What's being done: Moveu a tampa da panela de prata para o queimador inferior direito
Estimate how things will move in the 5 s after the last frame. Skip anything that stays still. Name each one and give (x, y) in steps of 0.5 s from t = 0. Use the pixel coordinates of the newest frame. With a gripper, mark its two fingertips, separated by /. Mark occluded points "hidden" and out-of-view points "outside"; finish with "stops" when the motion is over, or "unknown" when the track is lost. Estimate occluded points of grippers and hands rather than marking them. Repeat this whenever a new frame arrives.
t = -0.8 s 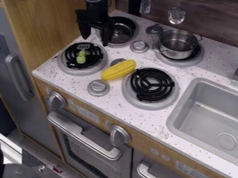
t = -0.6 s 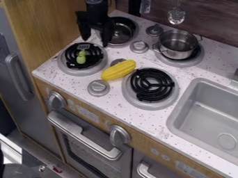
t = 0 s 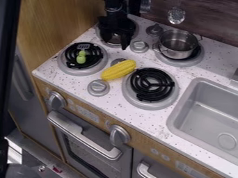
silver pot lid: (116, 33) (116, 33) (116, 33) (116, 33) (117, 33) (118, 32) (119, 32) (119, 32) (119, 32) (120, 31) (120, 30)
black robot gripper: (106, 42)/(124, 49) (110, 35)/(125, 42) (111, 33)/(124, 40) (110, 36)/(120, 42) (113, 34)/(118, 36) (114, 25)/(118, 28) (113, 23)/(120, 26) (112, 29)/(124, 34) (113, 34)/(125, 39) (116, 36)/(123, 39) (118, 35)/(122, 38)

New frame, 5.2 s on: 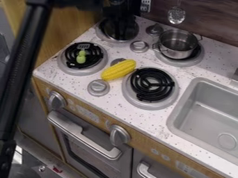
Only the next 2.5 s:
silver pot lid: (120, 28) (123, 41) (126, 53) (144, 67) (147, 73) (146, 74)
black robot gripper: (118, 35)/(122, 37) (120, 49)/(124, 51) (122, 63)/(126, 65) (139, 76)/(144, 78) (141, 81)/(146, 83) (133, 64)/(149, 74)

